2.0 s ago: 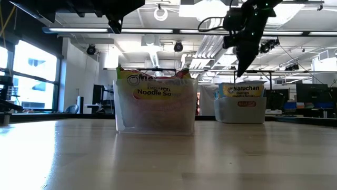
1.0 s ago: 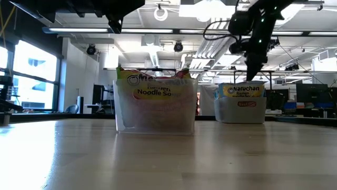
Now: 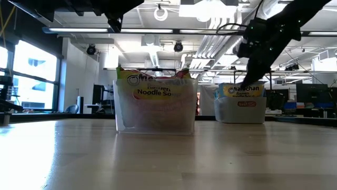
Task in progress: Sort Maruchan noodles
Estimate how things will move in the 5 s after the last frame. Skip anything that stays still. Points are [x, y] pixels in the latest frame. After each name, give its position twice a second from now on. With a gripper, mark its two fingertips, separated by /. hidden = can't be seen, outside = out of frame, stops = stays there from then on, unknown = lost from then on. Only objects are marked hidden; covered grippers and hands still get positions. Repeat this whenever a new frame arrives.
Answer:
yellow chicken ramen packet: hidden hidden hidden hidden hidden hidden hidden hidden [81, 47] [108, 45] [135, 37]
robot's left gripper: outside outside [144, 0]/outside [131, 14]/[128, 9] [70, 12]/[64, 5] outside outside outside [51, 1]/[51, 1] [116, 8]/[116, 8] outside
robot's right gripper: [241, 88]/[241, 88] [240, 96]/[240, 96] [231, 72]/[231, 72] [219, 59]/[219, 59] [215, 45]/[215, 45] [218, 43]/[218, 43] [219, 42]/[219, 42] [218, 40]/[218, 40] [207, 17]/[203, 34] outside/[156, 26] [131, 6]/[140, 35]

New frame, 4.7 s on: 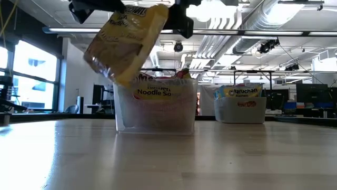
translucent plastic bin: [155, 106] [155, 106] [155, 106] [166, 107] [172, 107] stops
yellow chicken ramen packet: [127, 44] [140, 32] [146, 34] [162, 48] [174, 57] [178, 77] [178, 96] hidden hidden hidden hidden
green and red ramen packet: [155, 99] [155, 99] [155, 99] [166, 104] [172, 107] stops
robot's left gripper: [124, 9]/[124, 9] outside outside [142, 3]/outside [133, 24]/[132, 19] [125, 45]/[125, 45] [126, 46]/[126, 46] [126, 47]/[126, 47] [126, 47]/[126, 47] [128, 59]/[128, 59] [131, 88]/[131, 88]
robot's right gripper: outside/[146, 29] [131, 6]/[140, 34] [139, 21]/[141, 30] [168, 52]/[168, 55] [170, 43]/[170, 44] [175, 74]/[175, 74] [175, 95]/[175, 95] [176, 89]/[176, 88] [178, 94]/[178, 94] [176, 71]/[176, 71] [194, 86]/[194, 86]

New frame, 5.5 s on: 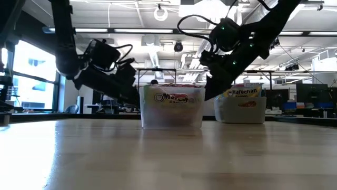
translucent plastic bin: [172, 107] [174, 107] [177, 106] [176, 106] [170, 106] [165, 107] stops
green and red ramen packet: [172, 107] [174, 106] [177, 106] [176, 106] [170, 106] [165, 106] stops
robot's left gripper: [151, 106]/[151, 106] [157, 108]/[157, 108] [136, 90]/[136, 90] [137, 95]/[137, 95] [142, 94]/[142, 94] [132, 76]/[132, 76] [131, 73]/[130, 71] [131, 72]/[130, 70] [132, 69]/[130, 65] [133, 68]/[130, 58] [140, 79]/[138, 70]
robot's right gripper: [197, 102]/[197, 102] [194, 99]/[194, 99] [196, 101]/[196, 101] [193, 98]/[193, 98] [197, 74]/[197, 74] [171, 66]/[168, 71] [160, 86]/[159, 89] [159, 93]/[159, 94] [159, 93]/[159, 93] [155, 89]/[155, 89] [154, 82]/[154, 82]

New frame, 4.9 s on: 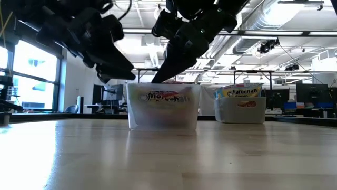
green and red ramen packet: [163, 106] [163, 106] [164, 106] [168, 102] [170, 101] [169, 102] [169, 102] stops
robot's left gripper: [135, 77]/[133, 69] [150, 91]/[150, 86] [151, 94]/[151, 93] [158, 83]/[158, 83] [162, 82]/[162, 82] [162, 81]/[162, 81] [158, 80]/[159, 80] [152, 71]/[152, 70] [160, 96]/[160, 96] stops
robot's right gripper: [154, 83]/[154, 83] [164, 80]/[164, 80] [172, 63]/[172, 63] [182, 59]/[181, 60] [175, 79]/[174, 79] [175, 93]/[175, 93] [170, 98]/[170, 98] [169, 97]/[169, 97] [168, 97]/[168, 97] [175, 74]/[176, 76] [283, 49]/[277, 57]

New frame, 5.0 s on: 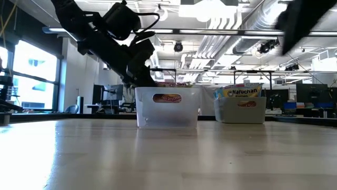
green and red ramen packet: hidden hidden hidden hidden hidden hidden hidden hidden hidden [324, 112] [318, 129]
robot's right gripper: [283, 49]/[277, 57] outside outside outside outside outside outside outside outside outside [261, 71]/[261, 71]

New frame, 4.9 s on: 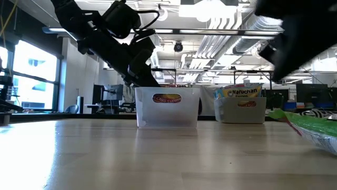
green and red ramen packet: [318, 129] [318, 129] [318, 129] [301, 124] [278, 117] [243, 113] [220, 119] [210, 122] [206, 119] [214, 112] [227, 106]
robot's right gripper: [278, 82]/[278, 82] outside outside outside [271, 88]/[271, 88] [223, 66]/[223, 66] [200, 55]/[200, 55] [214, 102]/[221, 115] [201, 122]/[206, 132] [209, 107]/[209, 108] [203, 48]/[203, 48]

